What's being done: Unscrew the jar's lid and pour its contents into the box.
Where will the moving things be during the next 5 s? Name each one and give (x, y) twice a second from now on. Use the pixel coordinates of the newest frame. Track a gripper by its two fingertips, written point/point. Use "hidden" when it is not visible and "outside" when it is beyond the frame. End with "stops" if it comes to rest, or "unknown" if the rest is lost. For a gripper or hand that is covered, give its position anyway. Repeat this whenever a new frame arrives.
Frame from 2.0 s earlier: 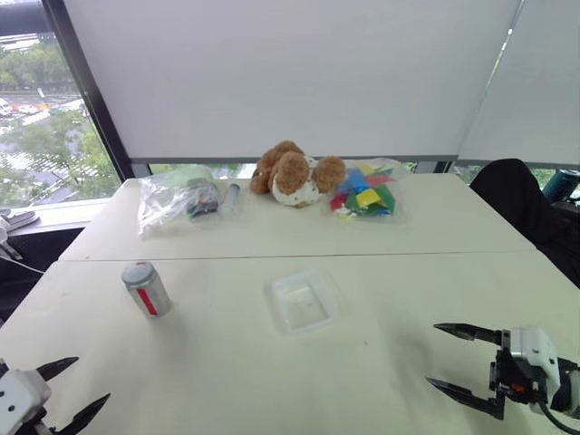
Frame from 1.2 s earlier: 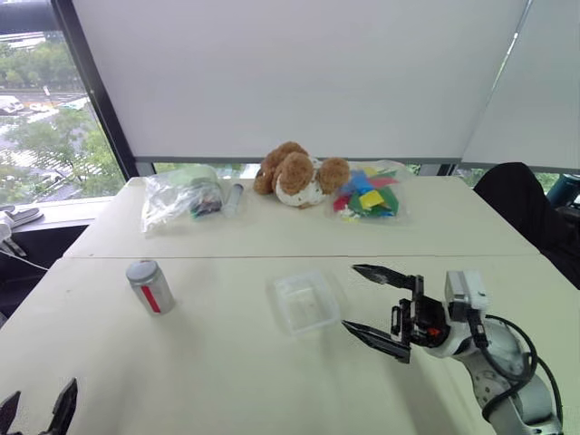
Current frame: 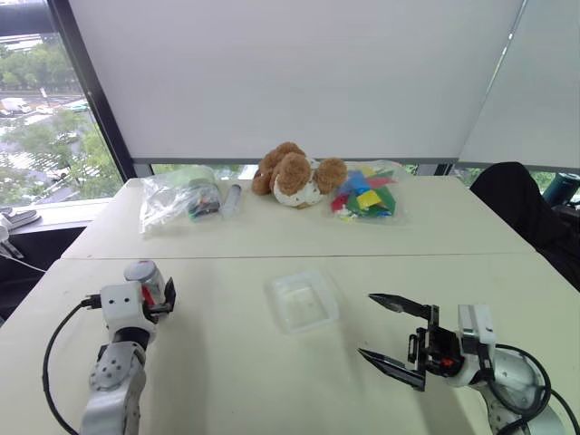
silver jar with red stripe: (149, 290) (154, 286) (230, 280) (261, 285) (268, 291) (274, 321) (270, 297) stops
gray lid with red mark: (139, 273) (146, 270) (223, 257) (255, 259) (264, 265) (270, 291) (267, 272) stops
left gripper: (124, 283)/(171, 277) (136, 272)/(173, 269) (234, 260)/(253, 278) (270, 263)/(282, 287) (278, 268)/(292, 295) (284, 297)/(297, 336) (281, 274)/(294, 306) stops
right gripper: (368, 295)/(358, 349) (366, 289)/(354, 341) (301, 232)/(289, 275) (260, 234)/(246, 273) (252, 248)/(247, 281) (251, 262)/(267, 311) (266, 232)/(262, 278) (252, 237)/(242, 280) (266, 239)/(259, 284) (282, 243)/(282, 286) (257, 241)/(252, 286)

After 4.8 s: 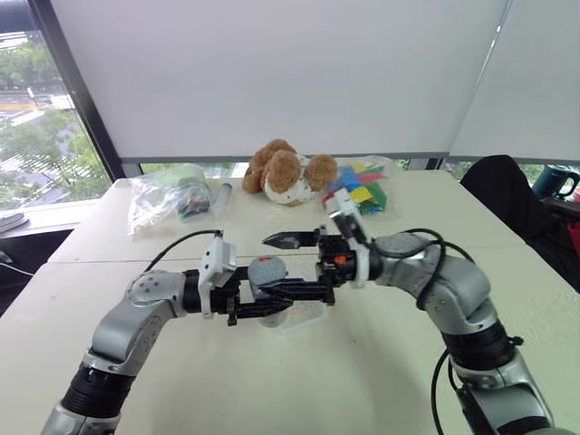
silver jar with red stripe: (269, 295) (270, 295) (267, 293) (268, 294) (269, 295) (269, 296) (269, 297) (268, 298) (259, 292) (252, 284) (235, 273)
gray lid with red mark: (266, 271) (267, 269) (265, 268) (265, 269) (266, 270) (266, 270) (266, 271) (277, 253) (380, 270) (451, 311) (462, 324)
left gripper: (281, 273)/(294, 303) (281, 272)/(294, 302) (279, 270)/(292, 299) (280, 271)/(292, 301) (280, 273)/(293, 302) (280, 273)/(293, 303) (280, 273)/(293, 303) (279, 275)/(292, 306) (271, 272)/(283, 300) (267, 264)/(275, 290) (247, 256)/(257, 279)
right gripper: (262, 241)/(258, 287) (252, 241)/(245, 285) (273, 245)/(267, 286) (262, 243)/(256, 285) (252, 241)/(245, 283) (258, 241)/(253, 284) (254, 248)/(252, 292) (259, 238)/(262, 270) (372, 256)/(363, 274) (451, 297)/(431, 307) (440, 285)/(420, 312)

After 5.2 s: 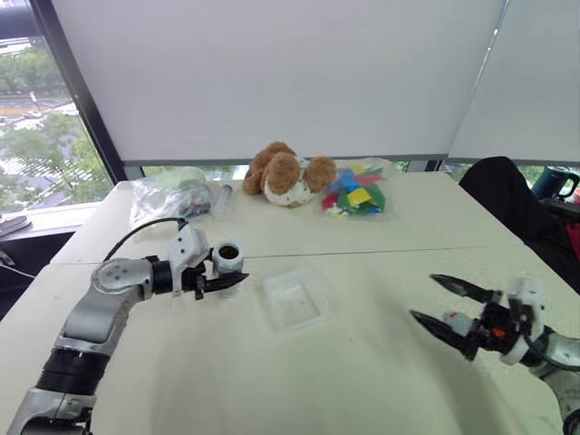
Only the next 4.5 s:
silver jar with red stripe: (227, 268) (247, 255) (288, 233) (278, 236) (243, 243) (154, 279) (92, 314) stops
left gripper: (237, 252)/(249, 275) (263, 238)/(266, 260) (301, 225)/(311, 230) (287, 226)/(298, 230) (245, 234)/(259, 228) (143, 265)/(173, 264) (71, 301)/(108, 298) (63, 318)/(101, 324) (55, 334)/(93, 350) (64, 360)/(97, 391)
right gripper: (430, 275)/(410, 311) (379, 283)/(367, 326) (382, 285)/(367, 325) (380, 286)/(364, 325) (373, 283)/(358, 324) (356, 272)/(345, 320) (358, 264)/(345, 311) (379, 279)/(369, 327) (401, 294)/(392, 343) (416, 310)/(411, 362)

